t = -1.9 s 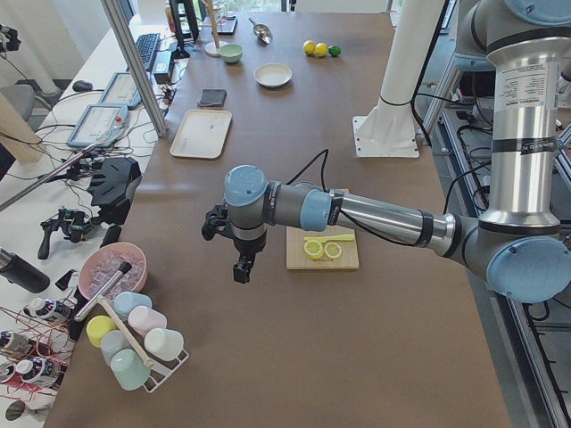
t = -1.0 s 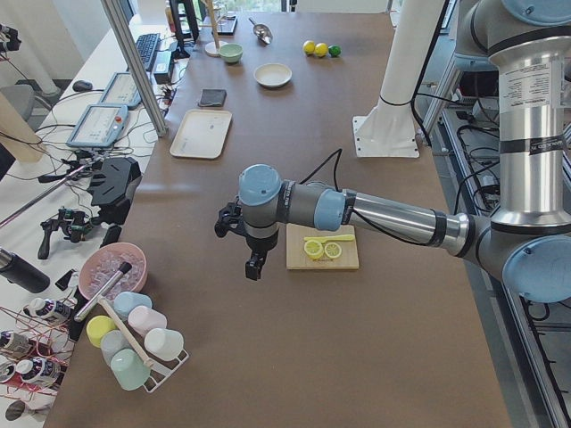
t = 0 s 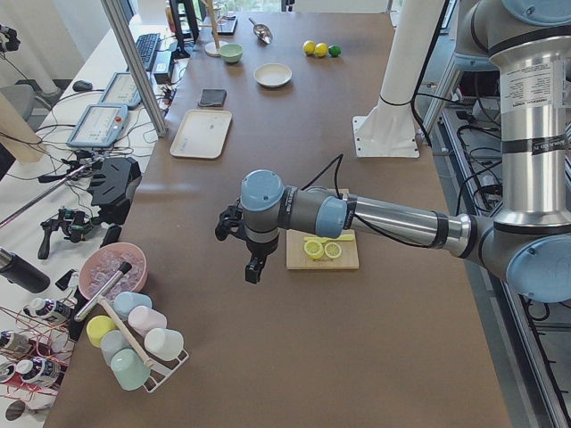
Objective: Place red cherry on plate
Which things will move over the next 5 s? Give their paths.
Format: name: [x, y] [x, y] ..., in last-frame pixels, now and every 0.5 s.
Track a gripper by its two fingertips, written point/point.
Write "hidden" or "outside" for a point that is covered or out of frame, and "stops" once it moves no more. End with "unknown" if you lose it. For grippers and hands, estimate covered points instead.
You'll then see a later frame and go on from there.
cream round plate: [272, 75] [272, 75] [272, 75] [272, 75] [272, 75] [272, 76] [271, 78] [269, 80] [273, 88] [287, 106] [296, 118]
left gripper: [251, 284]/[254, 280] [252, 286]/[255, 282] [249, 281]/[253, 277] [250, 274]/[253, 271] [251, 269]/[254, 266] [252, 266]/[256, 262] [258, 256]/[260, 252] [263, 246]/[265, 243] [274, 234]/[275, 231] [297, 219]/[298, 216] [309, 209]/[311, 207]
right gripper: [291, 12]/[291, 10] [291, 15]/[291, 12] [290, 23]/[290, 20] [284, 37]/[284, 35] [276, 53]/[276, 50] [271, 62]/[271, 59] [271, 65]/[271, 63] [271, 69]/[271, 66] [275, 77]/[275, 75] [289, 95]/[289, 92] [298, 107]/[298, 104]

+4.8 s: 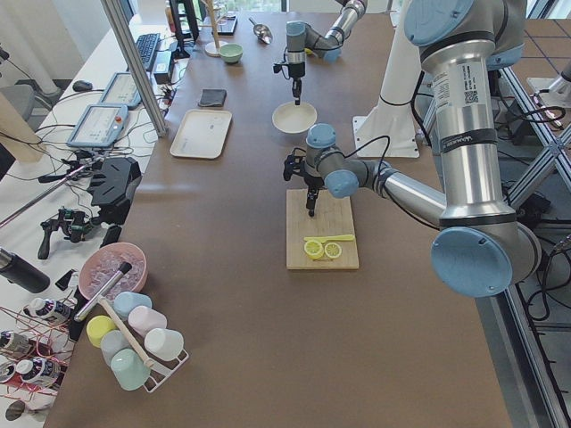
cream round plate: [294, 117] [297, 120] [300, 124] [301, 126] stops
dark red cherry pair: [311, 211] [311, 211] [311, 211] [311, 211] [311, 211] [312, 208] [312, 192] [307, 151] [304, 135] stops
left gripper: [310, 210]/[311, 207] [309, 209]/[311, 206] [309, 209]/[311, 206] [309, 209]/[311, 206] [309, 209]/[311, 206] [308, 206]/[311, 204] [306, 191]/[309, 189] [301, 152]/[304, 150] [299, 135]/[302, 133] [298, 127]/[301, 125] [292, 140]/[295, 137]
right gripper: [297, 105]/[297, 103] [300, 108]/[300, 106] [303, 112]/[303, 109] [303, 114]/[303, 111] [302, 115]/[302, 112] [298, 112]/[299, 110] [289, 99]/[290, 96] [280, 77]/[281, 75] [281, 66]/[282, 64] [282, 58]/[283, 55] [281, 50]/[281, 48]

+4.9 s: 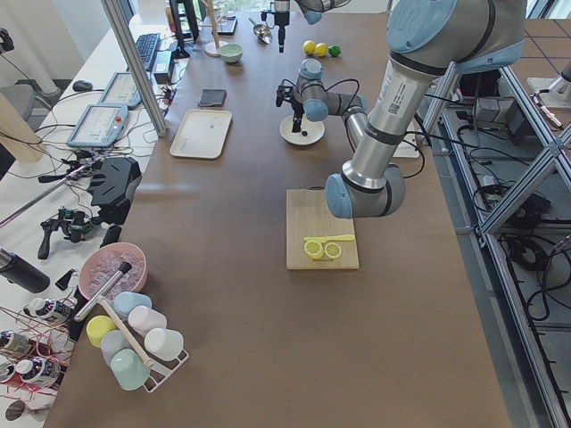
left gripper: [294, 133]/[298, 129] [278, 180]/[282, 177] [261, 227]/[265, 225] [249, 265]/[254, 263] [250, 279]/[254, 276] [251, 292]/[255, 289] [254, 292]/[257, 289] [258, 288]/[260, 285] [258, 291]/[261, 288] [259, 295]/[262, 291] [260, 299]/[262, 295]
right gripper: [281, 53]/[281, 50] [280, 37]/[280, 35] [278, 22]/[278, 20] [277, 11]/[277, 9] outside outside outside [279, 8]/[279, 6] [279, 10]/[279, 8] [279, 12]/[279, 10] [278, 15]/[278, 12]

